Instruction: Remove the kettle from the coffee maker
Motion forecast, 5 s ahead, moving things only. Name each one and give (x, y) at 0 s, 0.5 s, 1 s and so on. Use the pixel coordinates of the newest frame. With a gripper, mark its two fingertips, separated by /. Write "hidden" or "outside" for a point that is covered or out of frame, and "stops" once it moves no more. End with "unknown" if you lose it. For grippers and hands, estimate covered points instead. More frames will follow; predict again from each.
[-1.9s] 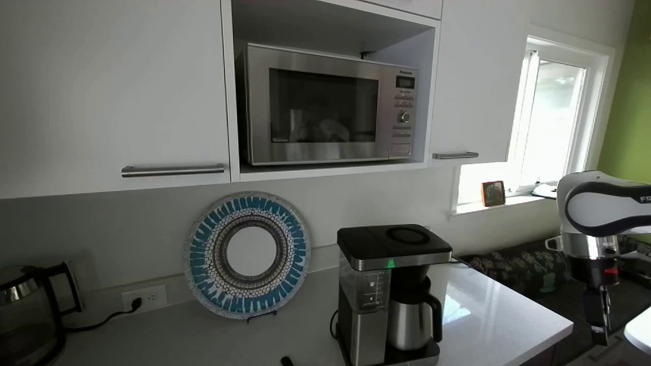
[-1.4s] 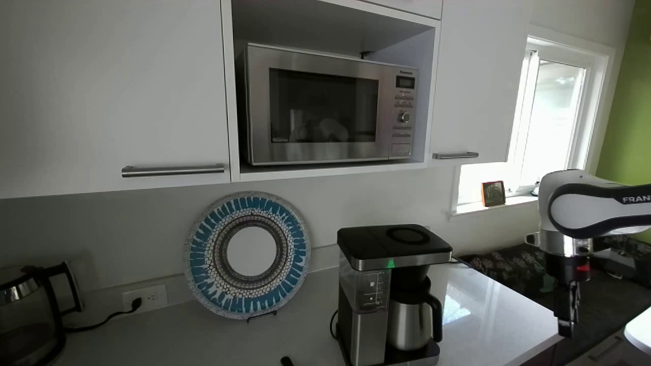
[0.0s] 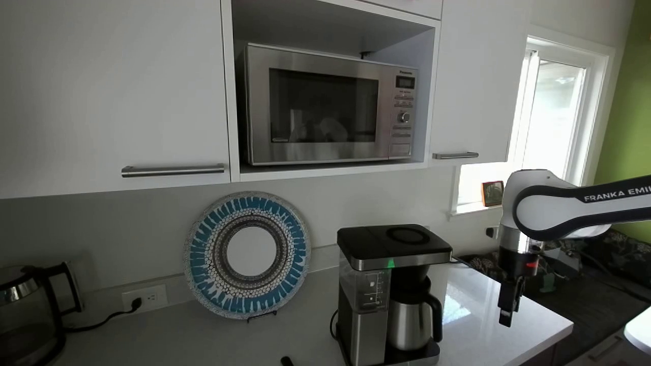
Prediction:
gripper: (512, 310)/(505, 325) (481, 310)/(477, 327) (459, 311)/(453, 327) (446, 310)/(438, 327) (439, 310)/(431, 325) (433, 312)/(429, 320) (434, 306)/(424, 321) (428, 310)/(420, 318) (425, 314)/(424, 316) (429, 307)/(429, 307) (433, 302)/(433, 302)

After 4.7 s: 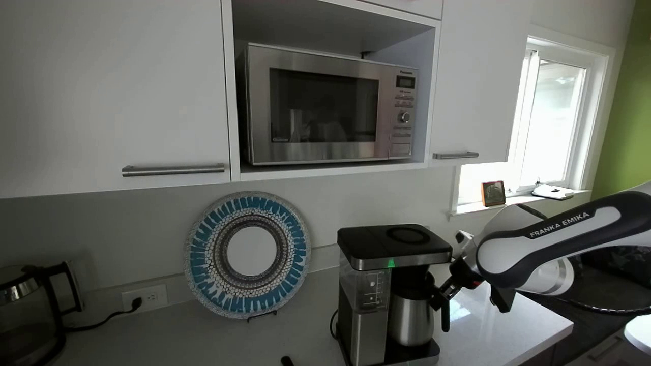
stainless steel kettle: (413, 309) (416, 303) (418, 301) (421, 298) (425, 296) (432, 293) (441, 292) (451, 294) (457, 297) (463, 301) (465, 303)
gripper: (431, 306)/(431, 306) (435, 300)/(435, 300) (437, 298)/(437, 298) (445, 295)/(445, 295) (447, 290)/(447, 290) (453, 289)/(453, 289) (458, 283)/(458, 283) (462, 279)/(462, 279) (468, 283)/(468, 283) (483, 293)/(483, 293) (489, 296)/(487, 299)

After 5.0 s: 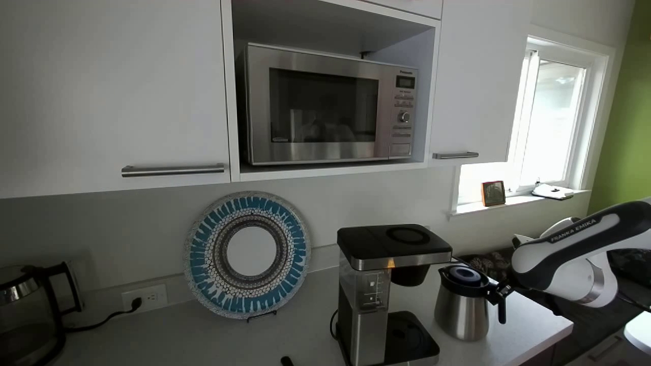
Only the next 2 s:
gripper: (489, 296)/(487, 299) (502, 288)/(493, 300) (513, 291)/(505, 307) (527, 278)/(523, 297) (540, 259)/(531, 277)

